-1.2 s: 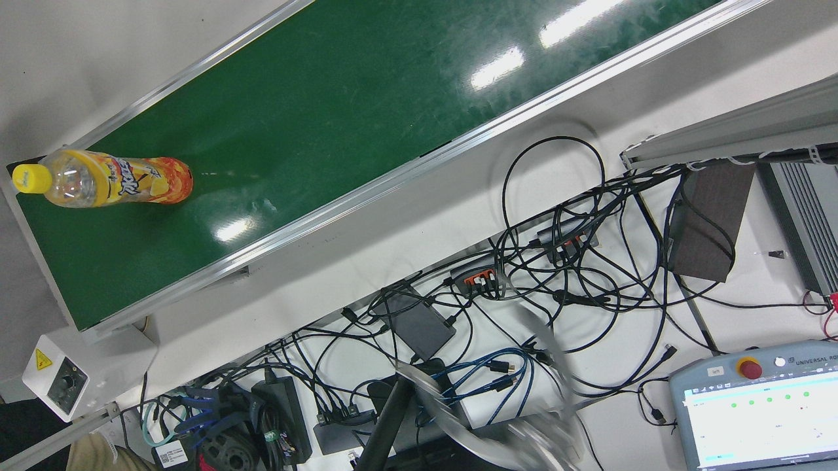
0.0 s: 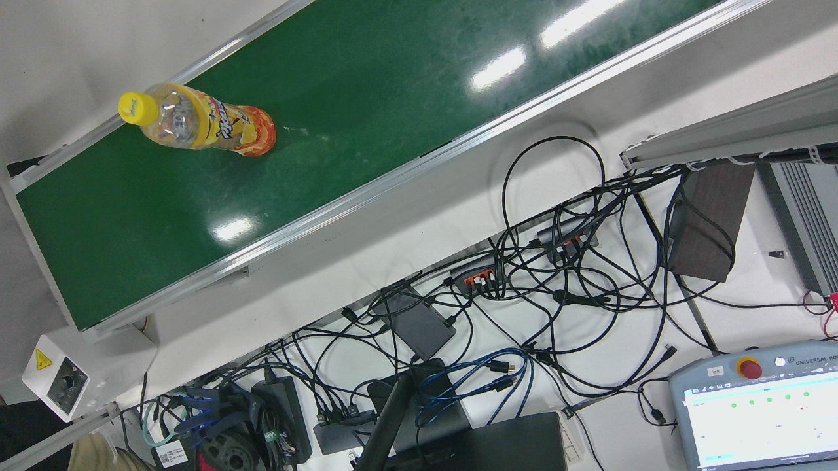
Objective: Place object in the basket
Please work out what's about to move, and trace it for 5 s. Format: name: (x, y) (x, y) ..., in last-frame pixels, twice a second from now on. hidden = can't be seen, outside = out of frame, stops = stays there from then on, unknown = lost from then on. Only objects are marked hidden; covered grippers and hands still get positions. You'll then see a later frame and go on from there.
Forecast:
iced tea bottle with yellow cap: (199, 122) (245, 94) (293, 66) (346, 40) (399, 13) hidden hidden hidden hidden hidden hidden

